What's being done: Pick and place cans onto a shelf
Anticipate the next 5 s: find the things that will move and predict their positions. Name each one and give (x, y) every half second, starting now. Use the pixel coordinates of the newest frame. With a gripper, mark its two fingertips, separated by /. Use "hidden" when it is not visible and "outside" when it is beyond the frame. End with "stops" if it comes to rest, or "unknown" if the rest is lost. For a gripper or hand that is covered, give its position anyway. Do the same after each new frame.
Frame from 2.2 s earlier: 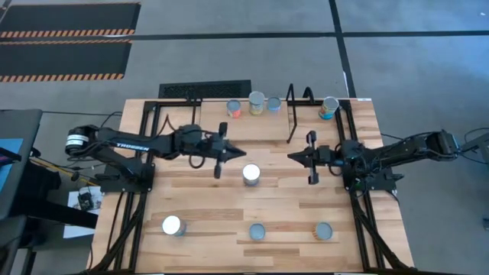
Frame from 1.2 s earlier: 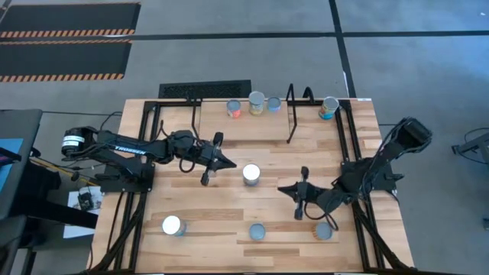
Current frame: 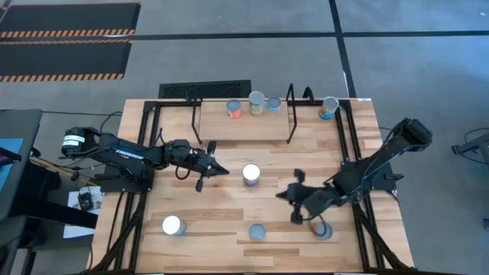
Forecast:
tall can with blue and yellow label: (251, 176) (251, 176) (251, 176) (251, 175) (251, 171) (248, 153) (238, 114) (220, 106) stops
robot's left gripper: (229, 173)/(229, 173) (229, 176)/(229, 176) (236, 177)/(236, 177) (250, 177)/(248, 181) (250, 172)/(250, 176) (249, 159)/(249, 159) (223, 118)/(223, 118) (222, 105)/(222, 105) (220, 103)/(220, 103) (217, 103)/(218, 105) (228, 110)/(228, 110)
robot's right gripper: (277, 197)/(277, 196) (261, 219)/(262, 214) (272, 207)/(272, 206) (274, 174)/(274, 174) (278, 173)/(278, 173) stops

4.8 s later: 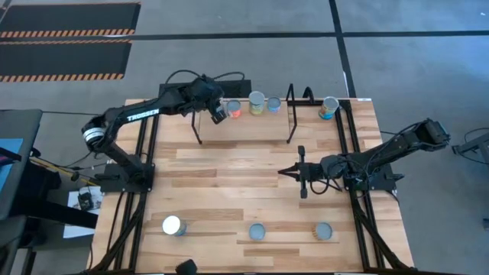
robot's left gripper: (219, 99)/(220, 100) (237, 141)/(237, 141) (228, 165)/(228, 165) (228, 172)/(228, 173) (227, 178)/(227, 178) (227, 177)/(227, 177) (224, 179)/(224, 179) (224, 179)/(224, 179) stops
robot's right gripper: (278, 173)/(278, 172) (278, 172)/(278, 172) (277, 175)/(277, 175) (271, 182)/(271, 181) (271, 182)/(271, 182) (270, 194)/(270, 194) (294, 160)/(294, 160) (324, 119)/(324, 119) (328, 114)/(330, 113) (319, 106)/(326, 103) (321, 105)/(326, 103)

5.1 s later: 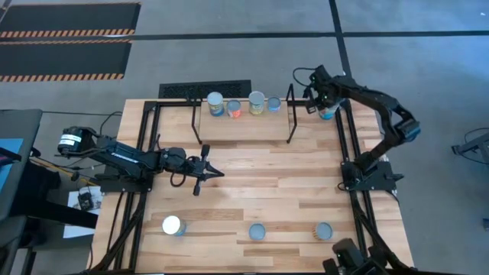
tall can with teal label: (329, 108) (329, 109) (332, 106) (306, 83) (269, 109) (257, 132) (258, 125) stops
robot's right gripper: (321, 106)/(326, 104) (324, 106)/(325, 105) (327, 106)/(327, 106) (317, 81)/(318, 81) (268, 122)/(268, 122) (258, 133)/(258, 133) (260, 123)/(260, 123) (258, 124)/(258, 122) (255, 122)/(255, 117) (260, 124)/(260, 124) (265, 154)/(265, 154)

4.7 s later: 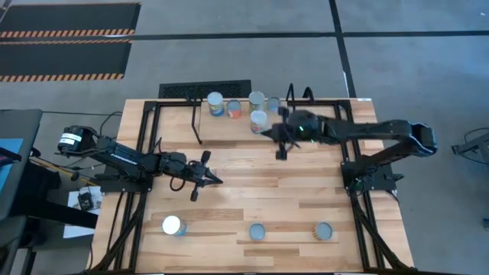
robot's left gripper: (223, 182)/(223, 182) (223, 183)/(223, 183) (227, 182)/(227, 182) (221, 194)/(221, 194) (199, 201)/(199, 205) (175, 223)/(174, 227) (172, 231)/(172, 235) (175, 227)/(174, 238) (177, 223)/(176, 233) (178, 224)/(177, 234) (181, 223)/(181, 228)
robot's right gripper: (261, 134)/(261, 133) (268, 167)/(268, 166) (277, 169)/(277, 169) (286, 169)/(286, 169) stops

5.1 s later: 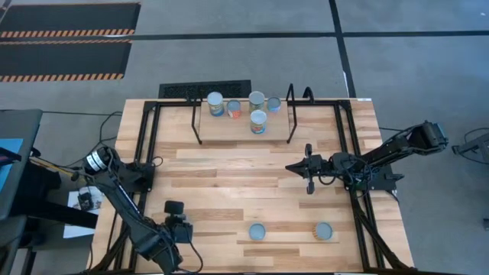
tall can with blue and yellow label: (175, 226) (199, 202) (210, 159) (219, 125) (216, 121) stops
small can with orange label: (322, 231) (322, 231) (322, 231) (322, 231) (322, 231) (322, 231) hidden hidden hidden hidden (293, 208)
robot's left gripper: (182, 224)/(181, 227) (195, 208)/(195, 208) (215, 148)/(215, 148) (216, 125)/(216, 125) (215, 122)/(215, 122) (216, 119)/(216, 121) (228, 140)/(228, 141) (224, 183)/(224, 183) (223, 184)/(223, 184) (223, 182)/(223, 182) (222, 180)/(222, 180)
robot's right gripper: (285, 168)/(285, 167) (285, 167)/(285, 167) (285, 167)/(285, 167) (285, 167)/(285, 166) (285, 167)/(285, 166) (285, 167)/(285, 166) (284, 167)/(284, 167) (290, 198)/(290, 197) (317, 230)/(318, 226) (320, 238)/(322, 229) (294, 214)/(294, 214)

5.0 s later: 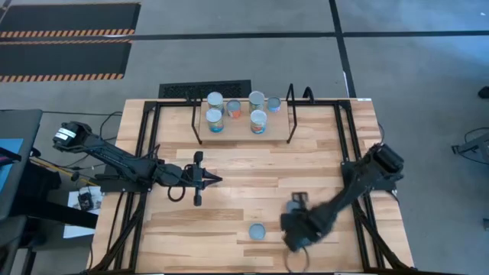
small can with orange label: (293, 208) (244, 169) (248, 170) (243, 172) (241, 173) (241, 173) (241, 173) (243, 166) (251, 148) (258, 131) (246, 126)
robot's left gripper: (222, 180)/(222, 180) (222, 180)/(222, 180) (222, 180)/(222, 180) (222, 180)/(222, 180) (222, 182)/(222, 182) (228, 186)/(228, 186) (240, 180)/(240, 183) (245, 173)/(244, 179) (241, 169)/(241, 170) (244, 138)/(244, 138) (240, 126)/(240, 126)
robot's right gripper: (294, 214)/(294, 214) (249, 175)/(249, 175) (250, 171)/(250, 171) (247, 177)/(246, 173) (254, 178)/(254, 177) (270, 174)/(270, 174) (277, 165)/(277, 164) stops

